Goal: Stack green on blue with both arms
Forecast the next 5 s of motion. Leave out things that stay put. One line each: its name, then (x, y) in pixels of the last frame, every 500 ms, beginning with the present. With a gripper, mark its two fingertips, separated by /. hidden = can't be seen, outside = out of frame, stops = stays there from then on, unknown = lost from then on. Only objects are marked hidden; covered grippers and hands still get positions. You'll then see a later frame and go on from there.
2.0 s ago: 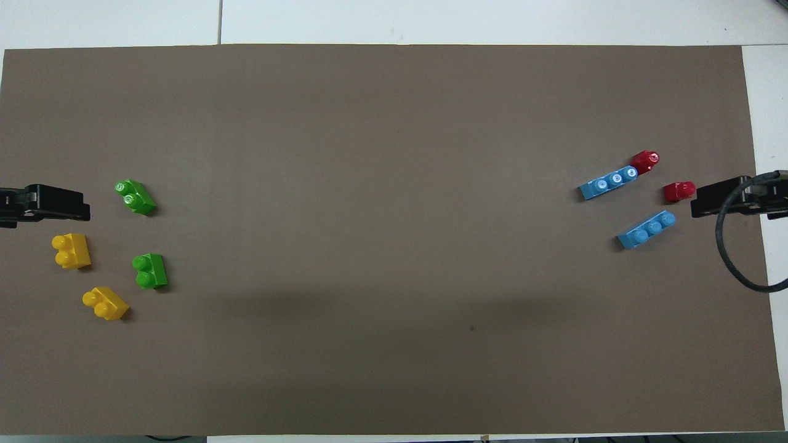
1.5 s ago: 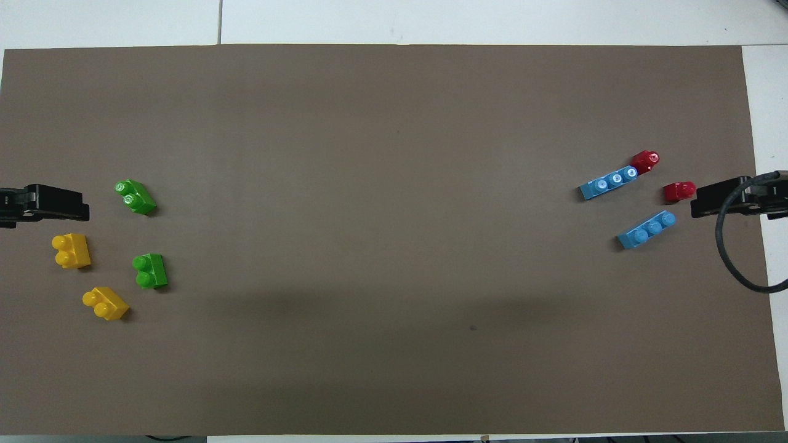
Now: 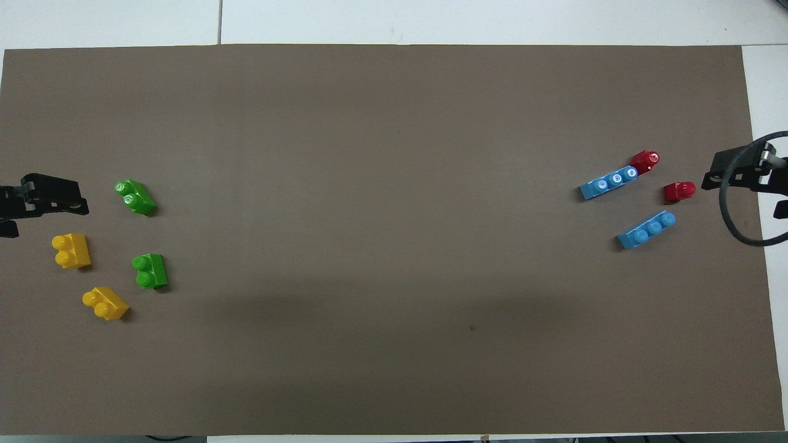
robot's left gripper: (79, 205)/(13, 228) (90, 205)/(33, 237) (110, 200)/(59, 229) (116, 189)/(72, 219) (124, 181)/(85, 211) (128, 174)/(91, 203) (137, 169)/(104, 199) (139, 167)/(107, 198) (143, 173)/(115, 200) (142, 176)/(120, 197) (138, 180)/(125, 193)
robot's right gripper: (776, 210)/(709, 180) (732, 205)/(694, 153) (690, 181)/(664, 131) (669, 176)/(647, 131) (659, 174)/(639, 130) (644, 181)/(627, 139) (632, 189)/(616, 149) (626, 194)/(611, 155) (626, 193)/(612, 157) (625, 190)/(614, 161) (618, 182)/(613, 168)

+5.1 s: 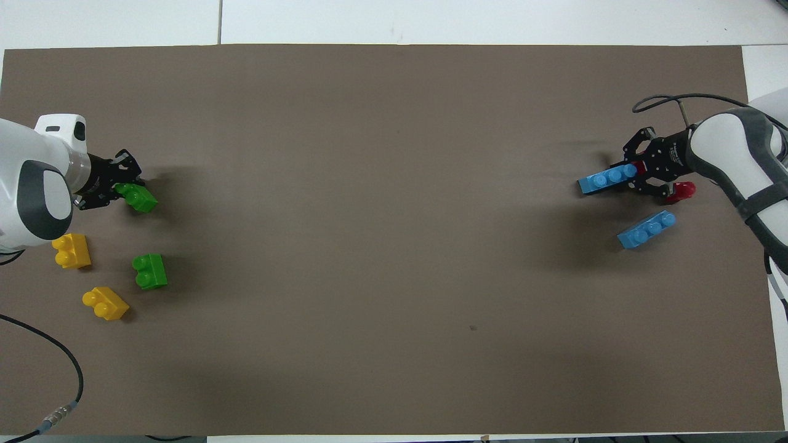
green two-stud brick: (137, 197) (135, 195) (125, 188) (113, 186) (152, 182) (223, 188) (291, 199) (342, 212) (370, 219) (389, 222) (389, 220)
long blue brick: (607, 178) (602, 170) (543, 156) (448, 166) (389, 196) (391, 211) (394, 219) stops
robot's left gripper: (138, 180)/(126, 193) (137, 180)/(126, 191) (126, 171)/(114, 183) (115, 169)/(103, 185) (148, 169)/(142, 188) (213, 176)/(212, 196) (279, 190)/(280, 210) (329, 204)/(332, 222) (360, 213)/(363, 230) (376, 216)/(379, 233) (375, 213)/(378, 229)
robot's right gripper: (619, 182)/(613, 168) (611, 172)/(606, 157) (552, 160)/(548, 144) (460, 176)/(459, 159) (403, 206)/(404, 190) (405, 219)/(406, 203) (408, 225)/(408, 210) stops

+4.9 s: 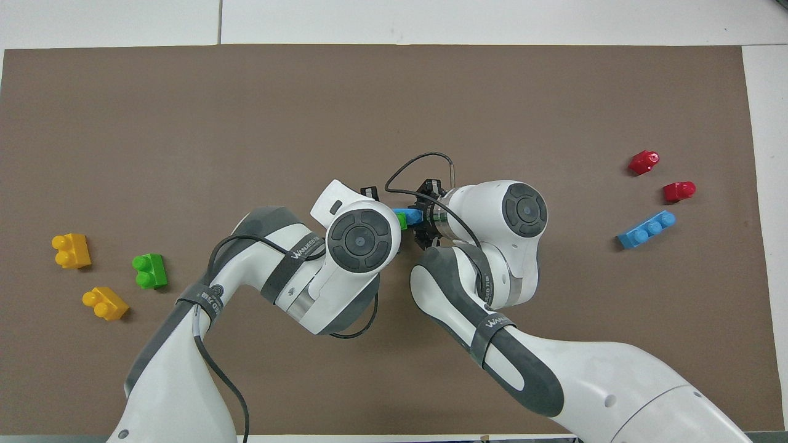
robot's left gripper: (375, 213)/(378, 230) (376, 209)/(378, 225) (375, 207)/(378, 223) (375, 204)/(377, 224) (368, 186)/(371, 230) (347, 169)/(338, 215) (338, 169)/(319, 211) (315, 162)/(288, 200) (279, 160)/(244, 194) (211, 164)/(167, 193) (146, 179)/(90, 194)
robot's right gripper: (412, 224)/(412, 208) (412, 224)/(412, 208) (412, 224)/(412, 208) (412, 224)/(412, 208) (414, 223)/(414, 208) (421, 230)/(423, 196) (438, 223)/(441, 188) (510, 211)/(500, 167) (588, 193)/(552, 158) (650, 194)/(595, 178) (755, 211)/(683, 209)

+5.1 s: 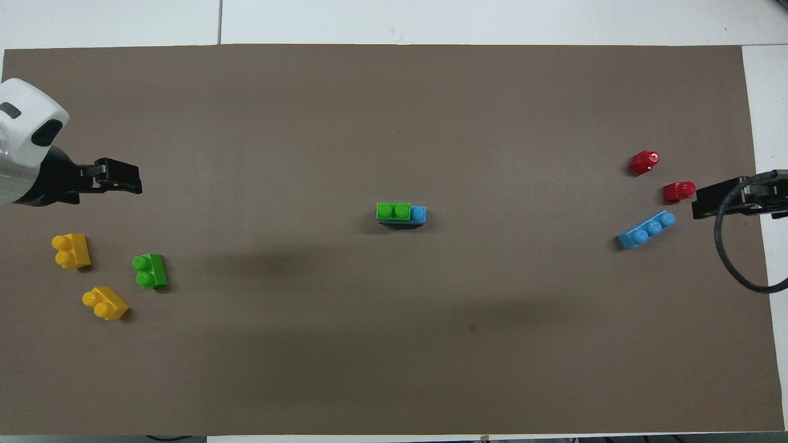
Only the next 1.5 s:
robot's left gripper: (136, 185)/(77, 195) (92, 212)/(27, 219) stops
robot's right gripper: (773, 210)/(699, 210) (768, 206)/(695, 206) (781, 204)/(709, 205) (786, 204)/(714, 205)

